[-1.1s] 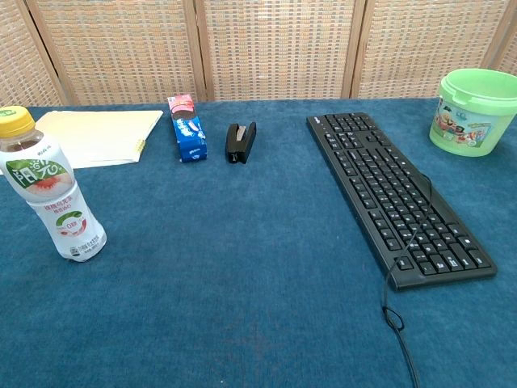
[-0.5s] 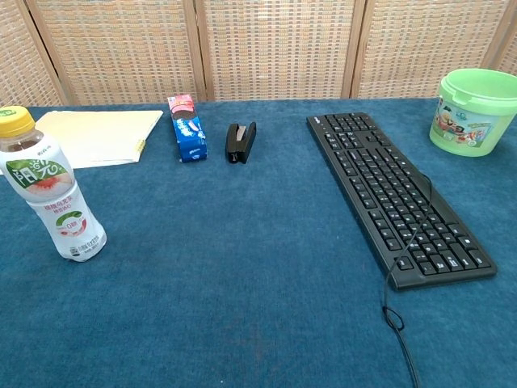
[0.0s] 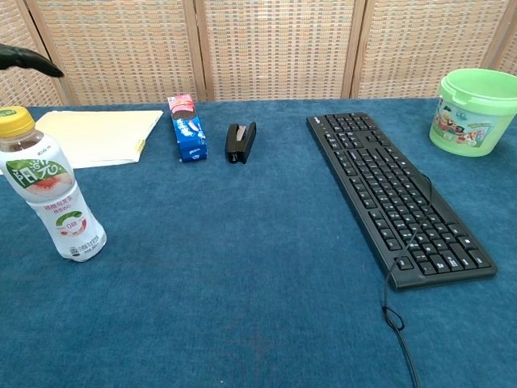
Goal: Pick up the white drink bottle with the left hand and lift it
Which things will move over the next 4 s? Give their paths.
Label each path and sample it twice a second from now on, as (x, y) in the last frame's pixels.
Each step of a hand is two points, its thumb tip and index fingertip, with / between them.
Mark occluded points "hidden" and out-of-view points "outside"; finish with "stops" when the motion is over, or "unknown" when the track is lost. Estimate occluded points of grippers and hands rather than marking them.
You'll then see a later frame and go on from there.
white drink bottle with yellow cap: (50, 188) (50, 188) (50, 185) (68, 138) (142, 61) (260, 27) (318, 3) (325, 0) (325, 0)
left robot hand: (0, 141)/(63, 75) (25, 179)/(87, 116) (31, 187)/(74, 139) (49, 142)/(76, 100) (125, 60)/(145, 24) (254, 17)/(261, 4) outside outside outside
right robot hand: outside outside outside outside outside (430, 91)/(400, 32) (359, 97)/(333, 39) (307, 91)/(305, 42) (314, 79)/(322, 53)

